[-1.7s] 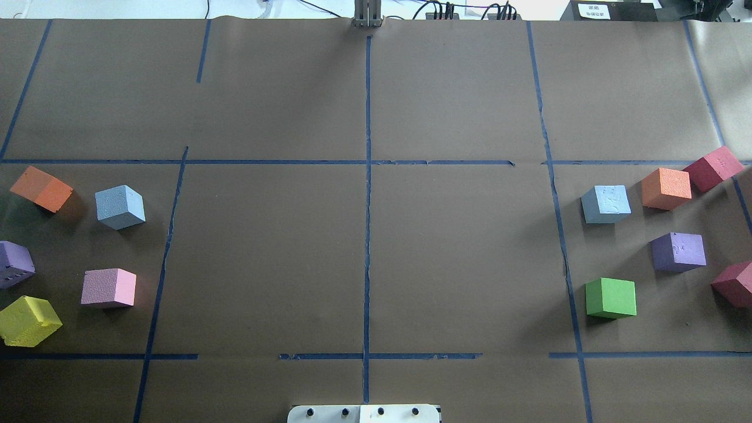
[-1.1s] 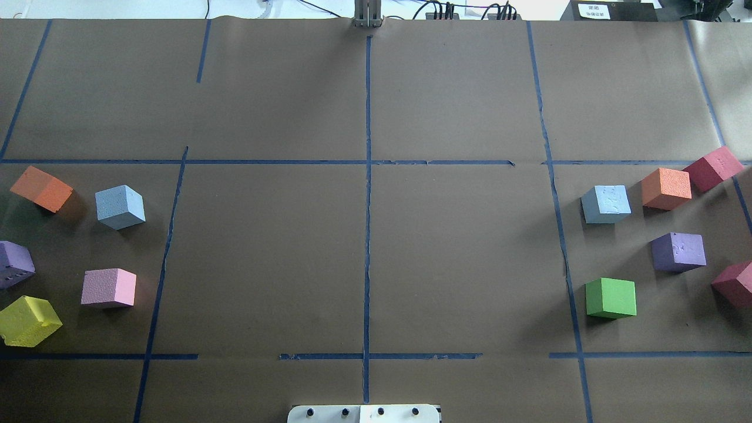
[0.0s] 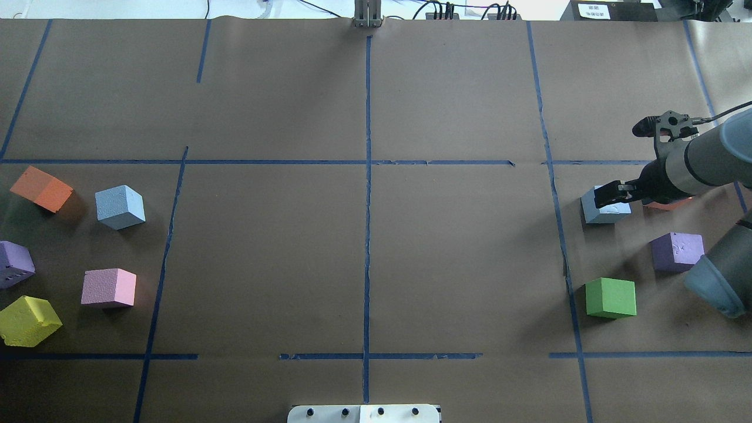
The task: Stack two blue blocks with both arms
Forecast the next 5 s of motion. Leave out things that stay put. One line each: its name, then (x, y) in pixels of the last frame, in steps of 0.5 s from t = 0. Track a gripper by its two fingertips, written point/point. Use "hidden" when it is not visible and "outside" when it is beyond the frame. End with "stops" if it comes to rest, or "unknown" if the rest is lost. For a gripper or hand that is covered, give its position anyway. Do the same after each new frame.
light blue block: (606, 204) (605, 205) (598, 205) (507, 194) (416, 185) (366, 195) stops
robot's left gripper: outside outside outside outside outside outside outside outside outside outside/(44, 174) (54, 184)/(102, 179)
robot's right gripper: (596, 203)/(638, 199) (590, 210)/(632, 206) (582, 208)/(615, 204) (538, 193)/(564, 190) (404, 184)/(431, 184) (348, 195)/(375, 196) (342, 193)/(383, 194) (374, 144)/(420, 143) (551, 104)/(594, 95) (749, 163)/outside outside

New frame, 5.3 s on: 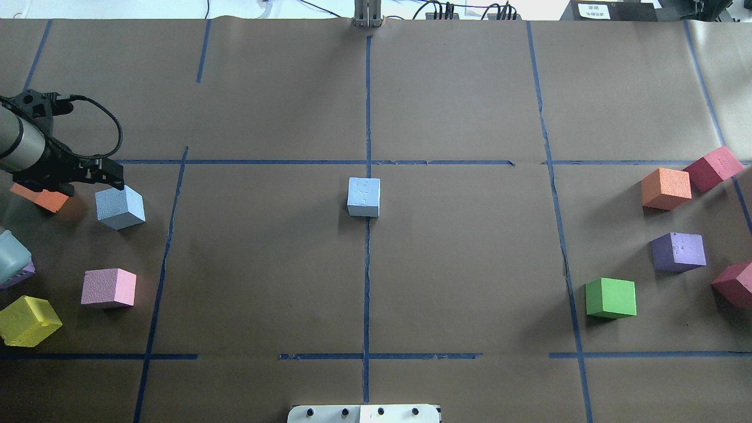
light blue block: (120, 207) (120, 207) (120, 207) (182, 200) (261, 192) (340, 183) (359, 182) stops
robot's left gripper: (74, 191)/(121, 185) (89, 203)/(134, 199) (98, 210)/(138, 207) (149, 185)/(175, 185) (258, 159)/(284, 160) (340, 174)/(367, 178) (348, 184)/(374, 190) (342, 178)/(378, 185) (321, 151)/(368, 155) (166, 102)/(208, 117) outside

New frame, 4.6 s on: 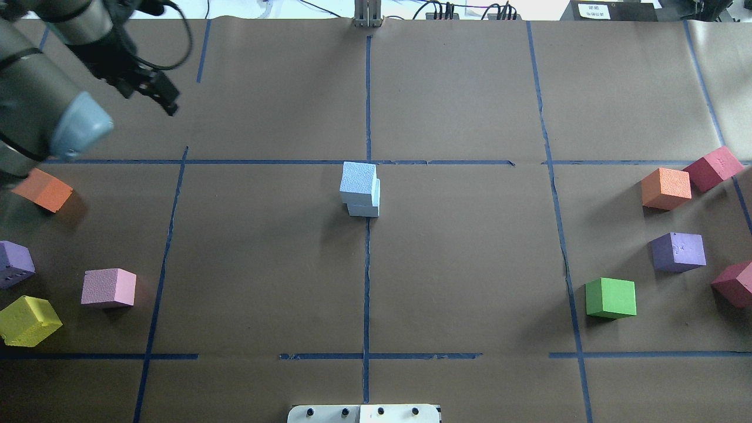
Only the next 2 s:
robot's left gripper: (133, 97)/(175, 112) outside outside outside outside

